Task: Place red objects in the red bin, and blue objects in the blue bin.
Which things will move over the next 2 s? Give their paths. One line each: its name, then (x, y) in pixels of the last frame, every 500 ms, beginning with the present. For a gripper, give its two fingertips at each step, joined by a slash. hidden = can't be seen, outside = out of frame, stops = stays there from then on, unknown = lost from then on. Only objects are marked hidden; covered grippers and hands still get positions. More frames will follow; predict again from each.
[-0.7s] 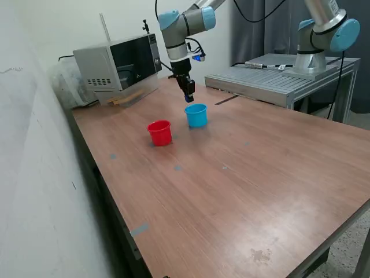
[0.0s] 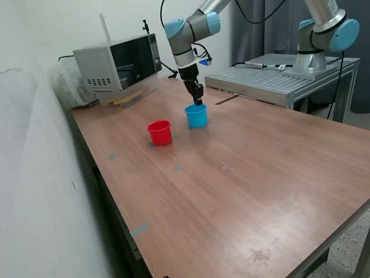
gripper: (199, 103)/(199, 103) (194, 97)/(204, 103) (200, 82)/(213, 87) (217, 49)/(232, 52) (235, 26)/(252, 27)

